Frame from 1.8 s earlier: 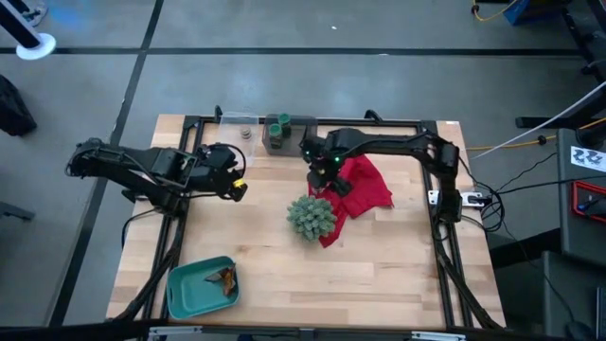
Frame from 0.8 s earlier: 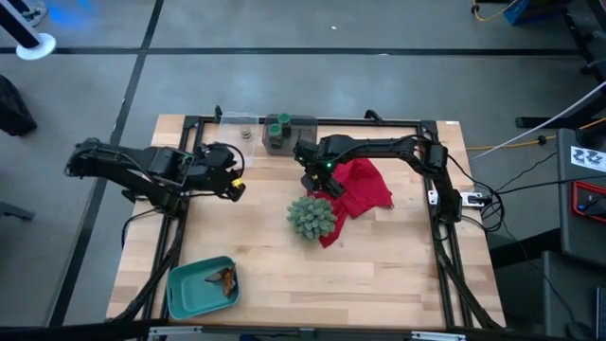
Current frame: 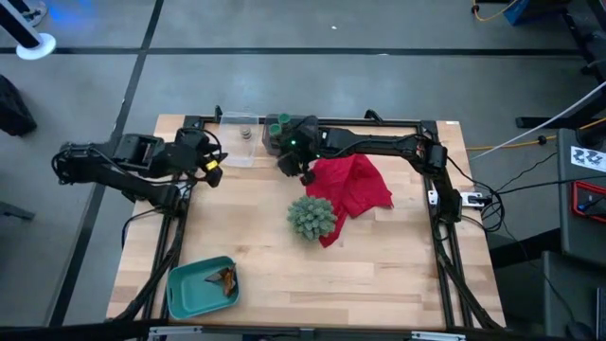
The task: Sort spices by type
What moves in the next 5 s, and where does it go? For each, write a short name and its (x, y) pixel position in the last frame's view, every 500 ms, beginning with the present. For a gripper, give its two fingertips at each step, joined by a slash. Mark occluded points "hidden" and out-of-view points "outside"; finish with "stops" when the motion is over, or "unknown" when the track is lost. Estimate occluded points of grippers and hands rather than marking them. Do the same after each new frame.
robot's left gripper: (221, 147)/(227, 153) (230, 143)/(238, 154) (249, 140)/(253, 156) (255, 141)/(258, 156) (253, 139)/(257, 154) (254, 140)/(257, 151) (249, 136)/(252, 147) (238, 131)/(245, 139) (243, 137)/(251, 141) stops
robot's right gripper: (284, 168)/(279, 158) (271, 157)/(267, 146) (265, 153)/(263, 142) (262, 154)/(260, 143) (257, 153)/(255, 141) (257, 153)/(255, 139) (267, 138)/(268, 122) (314, 103)/(319, 86) (339, 108)/(344, 92) (350, 128)/(358, 115) (353, 153)/(357, 140)

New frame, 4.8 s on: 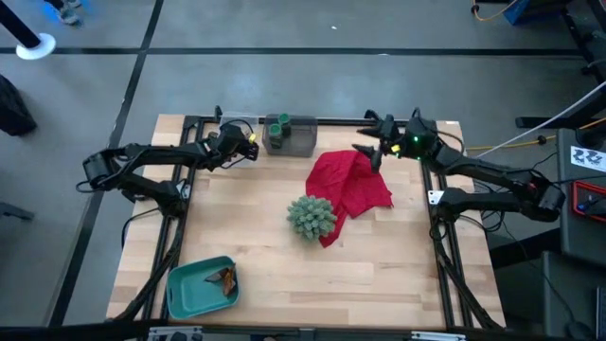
robot's right gripper: (352, 143)/(358, 129) (356, 160)/(359, 147) (356, 160)/(360, 147) (356, 160)/(360, 147) (359, 163)/(361, 149) (360, 163)/(362, 149) (367, 165)/(371, 150) (370, 169)/(374, 156) (370, 173)/(373, 159) (378, 166)/(382, 153) (380, 166)/(386, 156)

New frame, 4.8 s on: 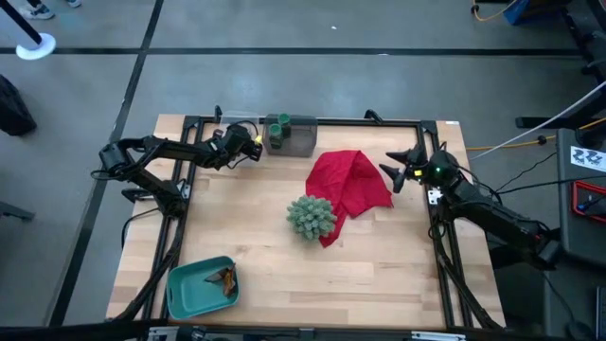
robot's left gripper: (241, 137)/(251, 141) (242, 137)/(252, 141) (243, 137)/(252, 141) (243, 137)/(252, 141) (242, 137)/(252, 141) (243, 136)/(253, 140) (244, 134)/(254, 138) (245, 135)/(255, 140) (246, 136)/(255, 140) (244, 134)/(259, 140) (249, 122)/(263, 131)

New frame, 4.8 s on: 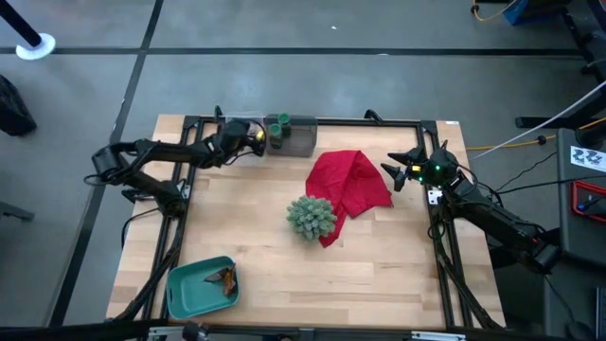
robot's left gripper: (247, 127)/(262, 134) (248, 120)/(262, 127) (239, 136)/(250, 148) (242, 150)/(246, 166) (235, 156)/(238, 171) (237, 162)/(241, 177) (238, 165)/(242, 179) stops

